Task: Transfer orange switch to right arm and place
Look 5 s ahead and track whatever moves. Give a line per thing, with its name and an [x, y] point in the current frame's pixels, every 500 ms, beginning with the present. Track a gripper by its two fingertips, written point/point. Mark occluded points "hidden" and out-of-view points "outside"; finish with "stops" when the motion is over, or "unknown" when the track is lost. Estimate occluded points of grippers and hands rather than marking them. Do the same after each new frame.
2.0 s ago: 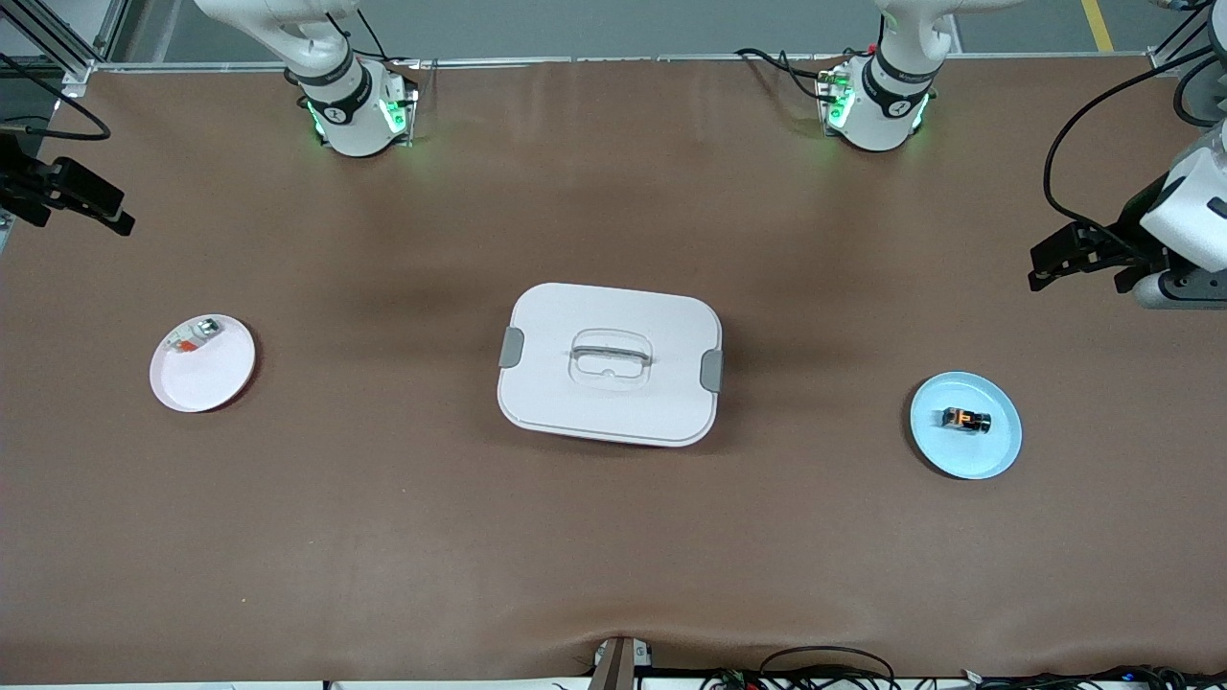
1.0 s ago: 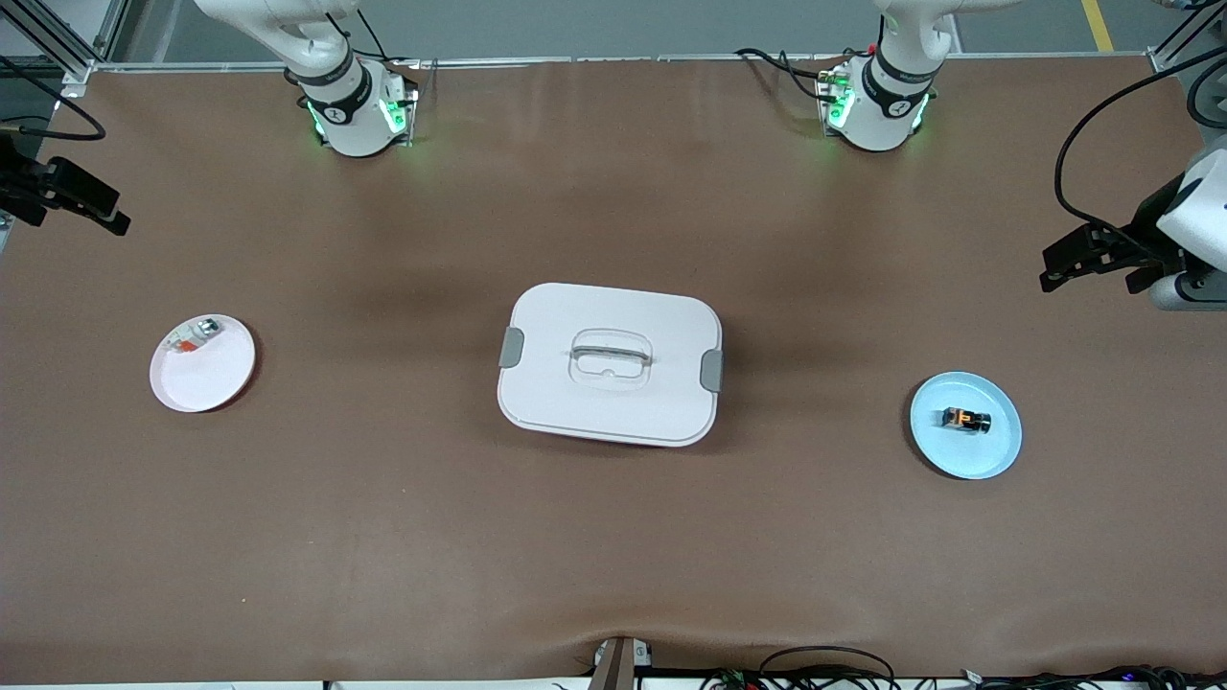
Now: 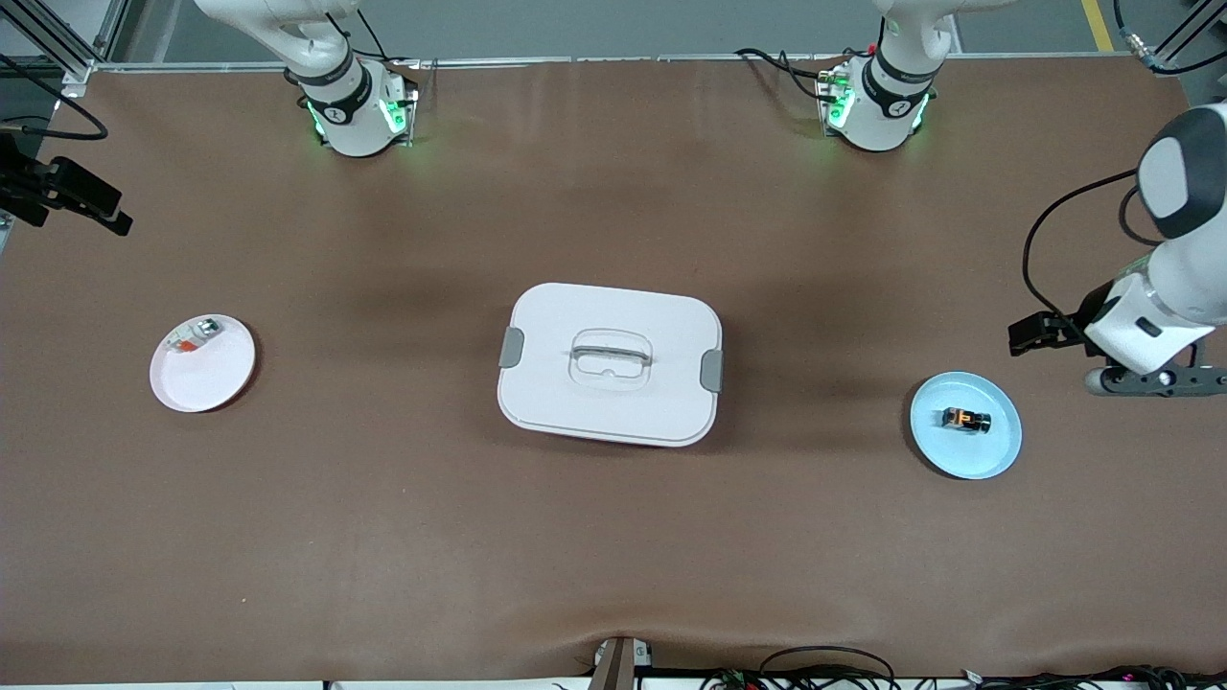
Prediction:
orange and black switch: [966, 420] [966, 420] [966, 420] [966, 420] [966, 420] [966, 420] [966, 420] [966, 420] [966, 420] [968, 409] [950, 352]
robot's left gripper: [1015, 351]/[1084, 351] [1001, 372]/[1064, 381] [972, 396]/[1029, 407] [953, 408]/[1007, 420] [945, 409]/[998, 422] [943, 417]/[995, 429] [939, 419]/[991, 431] [944, 422]/[983, 432] [946, 425]/[985, 434] [960, 424]/[1001, 433] [947, 359]/[992, 370]
robot's right gripper: [46, 219]/[125, 228] [42, 221]/[121, 228] [44, 221]/[123, 228] [49, 218]/[128, 224] [49, 219]/[128, 225] [42, 223]/[121, 229] [42, 230]/[122, 236] [45, 230]/[125, 236] [43, 231]/[123, 237] [31, 232]/[113, 238] [1, 198]/[87, 205]

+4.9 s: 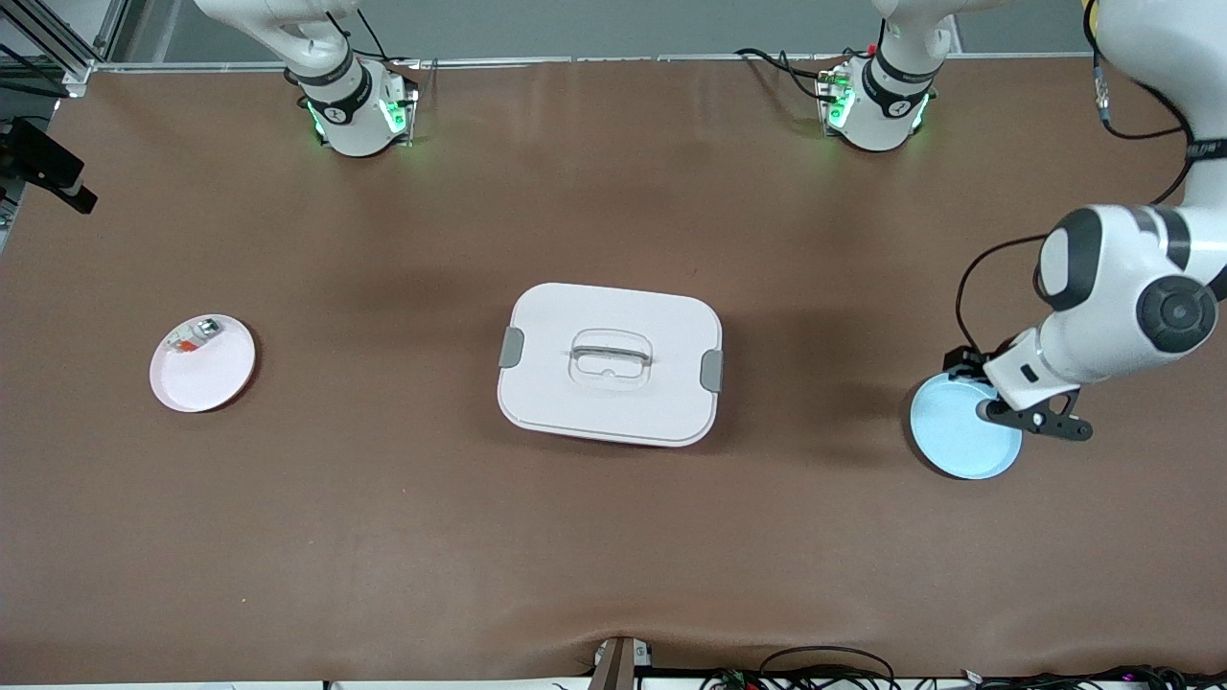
orange and black switch: [960, 362] [905, 315] [817, 290] [731, 268] [655, 262] [589, 270] [538, 288] [528, 291] stops
robot's left gripper: [953, 374]/[997, 384] [894, 329]/[941, 337] [803, 305]/[849, 307] [726, 284]/[772, 275] [640, 280]/[677, 258] [588, 295]/[605, 255] [533, 308]/[538, 263] [526, 312]/[531, 267] stops
robot's right gripper: [3, 200]/[89, 206] [11, 200]/[97, 206] [46, 212]/[127, 215] [100, 215]/[169, 213] [167, 220]/[223, 217] [243, 208]/[280, 200] [389, 216]/[427, 198] [429, 264]/[473, 249] [484, 269]/[532, 252] [500, 294]/[551, 279] [510, 306]/[553, 295]

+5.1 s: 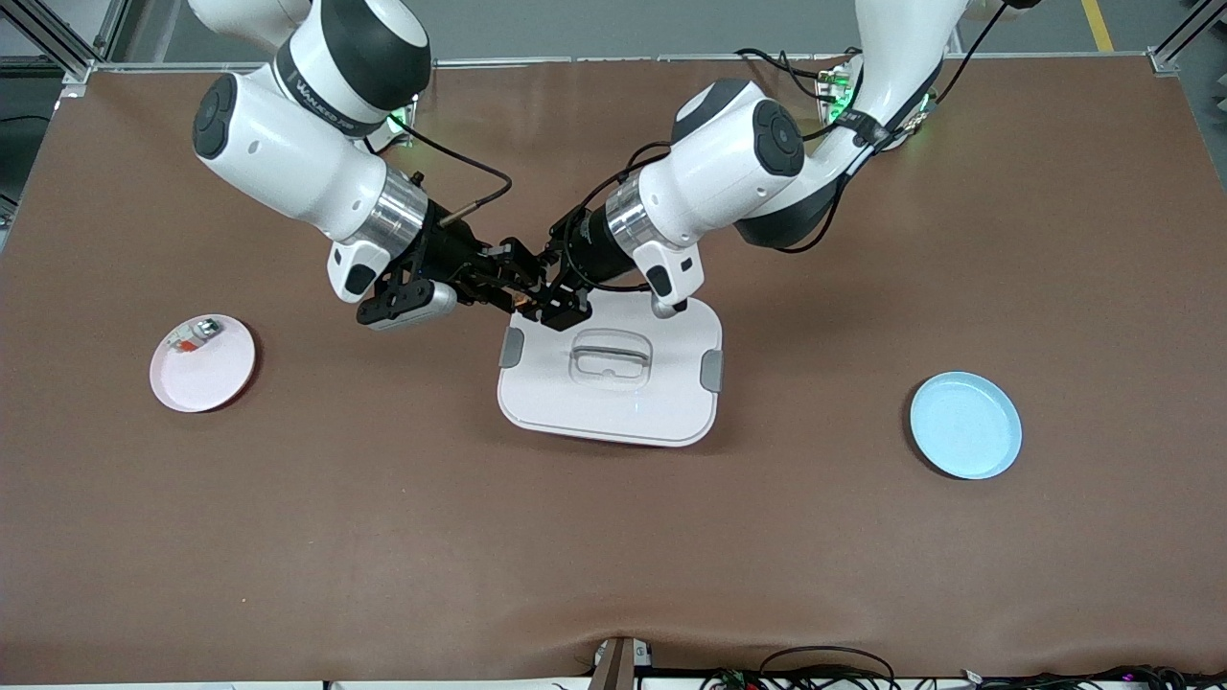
orange and black switch: [527, 293] [527, 293] [520, 297] [488, 306] [418, 318] [342, 333] [257, 344] [204, 354] [182, 355] [187, 349] [198, 350]
robot's left gripper: [527, 315]/[532, 270] [526, 315]/[531, 270] [528, 322]/[533, 266] [543, 340]/[547, 279] [603, 391]/[601, 329] [664, 423]/[664, 364] [726, 440]/[736, 387] [806, 453]/[839, 420] [888, 443]/[941, 432] [941, 432]/[1003, 434] [991, 410]/[1057, 412]
robot's right gripper: [516, 307]/[548, 298] [522, 306]/[546, 300] [512, 313]/[537, 306] [494, 317]/[519, 305] [412, 329]/[435, 313] [336, 344]/[355, 323] [256, 356]/[269, 330] [207, 366]/[214, 342] [181, 369]/[187, 347] [188, 355]/[194, 335] [208, 355]/[213, 335]

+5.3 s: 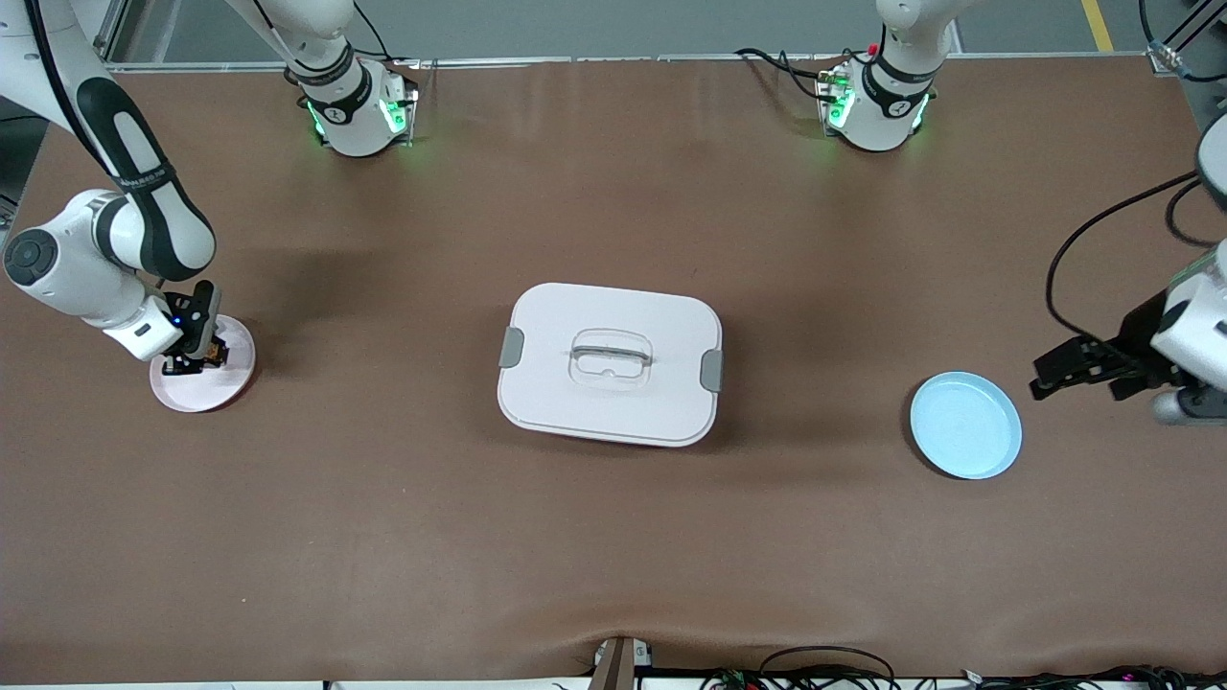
robot's left gripper: [1034, 394]/[1107, 395] [1083, 362]/[1165, 359] [1111, 340]/[1196, 333] [1117, 335]/[1202, 326] [1099, 331]/[1186, 322] [1092, 327]/[1180, 319] [1085, 327]/[1173, 319] [1086, 314]/[1172, 306] [1073, 304]/[1156, 299] [1064, 290]/[1146, 285] [1055, 291]/[1135, 287]
robot's right gripper: [210, 364]/[215, 344] [211, 373]/[215, 353] [204, 384]/[216, 342] [197, 384]/[214, 337] [173, 367]/[200, 319] [164, 341]/[205, 297] [144, 312]/[199, 277] [129, 283]/[194, 260] [146, 260]/[215, 261] [107, 251]/[182, 255] [106, 251]/[179, 251]

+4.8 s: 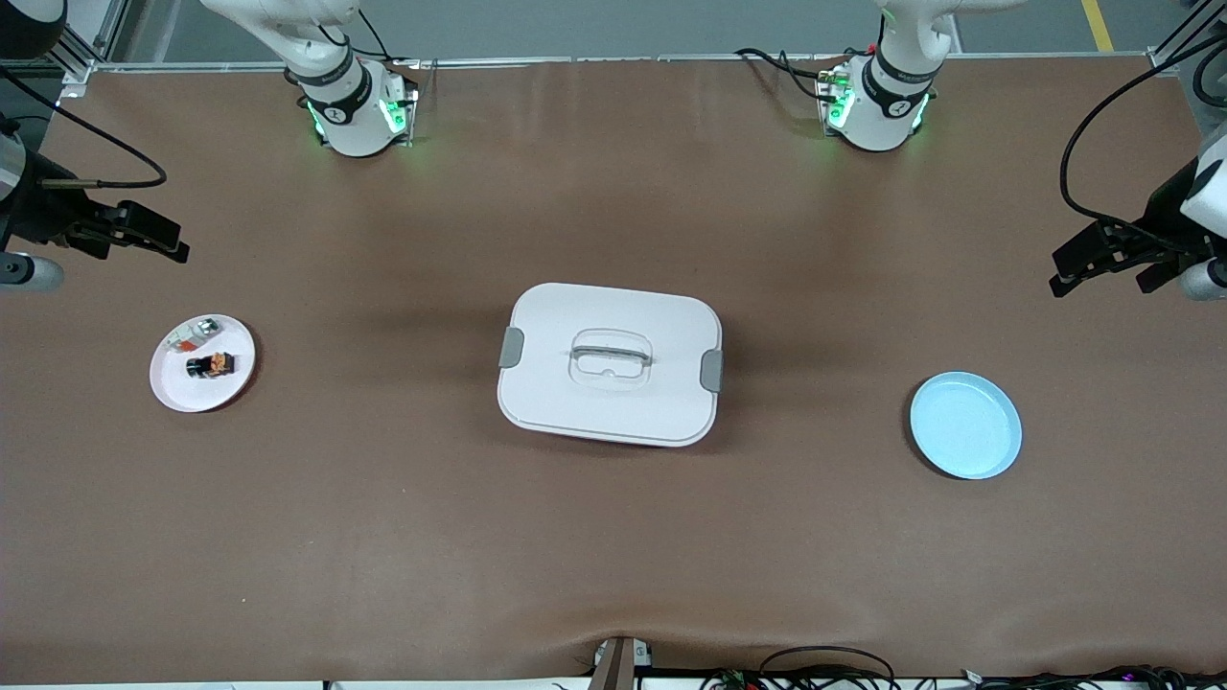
robot's right gripper: [110, 252]/[183, 255] [92, 249]/[165, 244] [90, 233]/[163, 228] [73, 213]/[148, 209] [73, 213]/[147, 209] [70, 213]/[145, 209] [59, 208]/[133, 207] [44, 202]/[124, 203] stops

